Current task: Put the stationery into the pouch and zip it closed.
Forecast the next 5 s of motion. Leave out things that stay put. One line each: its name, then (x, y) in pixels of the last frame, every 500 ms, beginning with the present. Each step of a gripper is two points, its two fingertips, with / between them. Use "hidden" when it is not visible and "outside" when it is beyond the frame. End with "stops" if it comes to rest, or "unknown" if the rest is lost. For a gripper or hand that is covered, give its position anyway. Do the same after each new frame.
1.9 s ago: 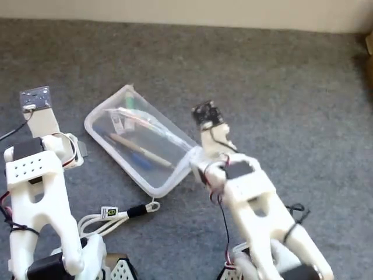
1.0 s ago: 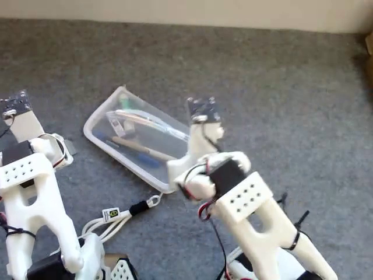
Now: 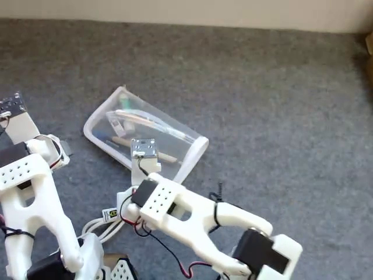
translucent mesh zipper pouch: (146, 139) (146, 139) (146, 139) (146, 139) (146, 139) (145, 136) (144, 119) (145, 109) (149, 112) (152, 117) (149, 116)
left gripper: (56, 155)/(68, 149) (55, 155)/(67, 149) (54, 156)/(66, 149) (56, 155)/(67, 149) (58, 155)/(70, 149) (62, 153)/(77, 148) (74, 146)/(101, 146) (96, 142)/(133, 154) (128, 142)/(158, 166) (136, 140)/(159, 155) (134, 139)/(152, 150)
right gripper: (136, 206)/(155, 204) (140, 207)/(154, 205) (144, 208)/(153, 205) (154, 205)/(161, 202) (167, 200)/(174, 195) (177, 189)/(184, 183) (169, 154)/(176, 149) (163, 135)/(171, 129) (159, 140)/(167, 134) (160, 143)/(167, 137) (157, 137)/(165, 132)

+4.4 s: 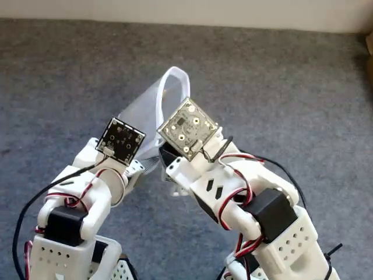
translucent mesh zipper pouch: (152, 117) (149, 116) (146, 116) (144, 116) (144, 115) (146, 116) (148, 116) (149, 116) (150, 116) (145, 115) (140, 113)
left gripper: (136, 140)/(160, 156) (134, 139)/(153, 151) (132, 138)/(146, 146) (130, 137)/(141, 141) (132, 135)/(141, 139) (133, 135)/(142, 139) (134, 135)/(144, 140) (135, 135)/(145, 140) (136, 135)/(145, 140) (129, 135)/(140, 138) (123, 135)/(134, 136)
right gripper: (160, 143)/(168, 138) (157, 138)/(165, 133) (154, 134)/(163, 128) (154, 124)/(165, 118) (166, 101)/(182, 92) (178, 88)/(188, 83) (186, 82)/(195, 77) (193, 76)/(202, 72) (197, 74)/(207, 70) (218, 86)/(235, 83) (235, 114)/(259, 112)

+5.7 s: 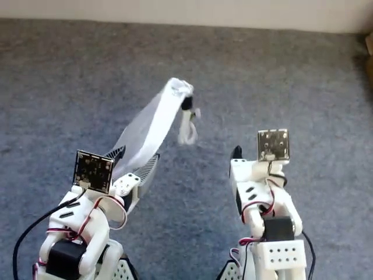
translucent mesh zipper pouch: (150, 128) (148, 135) (129, 129) (154, 161) (166, 169) stops
left gripper: (125, 146)/(159, 155) (121, 144)/(155, 153) (90, 139)/(128, 141) (30, 147)/(73, 136) (13, 164)/(50, 148) (35, 171)/(59, 162) (86, 173)/(96, 172) (116, 180)/(123, 182) (121, 186)/(127, 188) stops
right gripper: (238, 146)/(268, 146) (237, 149)/(266, 150) (237, 150)/(266, 152) (236, 151)/(264, 152) (232, 152)/(261, 152) (234, 153)/(255, 155) (235, 164)/(242, 166) (234, 186)/(240, 186) (234, 197)/(241, 197) stops

